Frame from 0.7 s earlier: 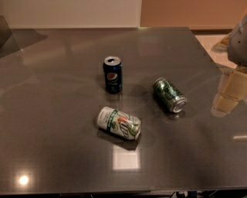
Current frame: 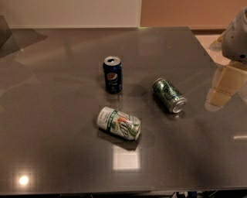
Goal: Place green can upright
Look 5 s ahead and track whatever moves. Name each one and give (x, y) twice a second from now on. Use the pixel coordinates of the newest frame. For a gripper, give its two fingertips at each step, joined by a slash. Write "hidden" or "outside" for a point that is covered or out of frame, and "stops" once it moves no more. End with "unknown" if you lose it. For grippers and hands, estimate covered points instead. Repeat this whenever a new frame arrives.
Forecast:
green can: (170, 95) (170, 95) (170, 95) (170, 95) (170, 95) (170, 95) (170, 95) (172, 88) (174, 80) (176, 72) (179, 64)
robot gripper: (210, 108)/(211, 47) (187, 101)/(199, 52) (163, 94)/(188, 56) (153, 96)/(190, 69) (152, 95)/(195, 75) (152, 94)/(195, 81) (151, 96)/(186, 87) (155, 88)/(184, 80) (159, 81)/(182, 72) (163, 74)/(180, 65) (167, 68)/(179, 58)

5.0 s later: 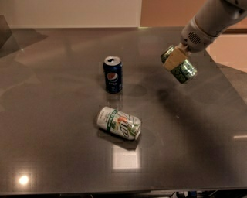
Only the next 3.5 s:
green can: (179, 64) (179, 63) (180, 62) (182, 63) (183, 65) (181, 68) (179, 69) (177, 70)
robot gripper: (167, 68)/(179, 58) (168, 67)/(180, 54) (169, 65)/(180, 50) (171, 65)/(183, 51) (173, 66)/(184, 53) (172, 68)/(183, 57) (170, 69)/(182, 58) (168, 70)/(180, 59)

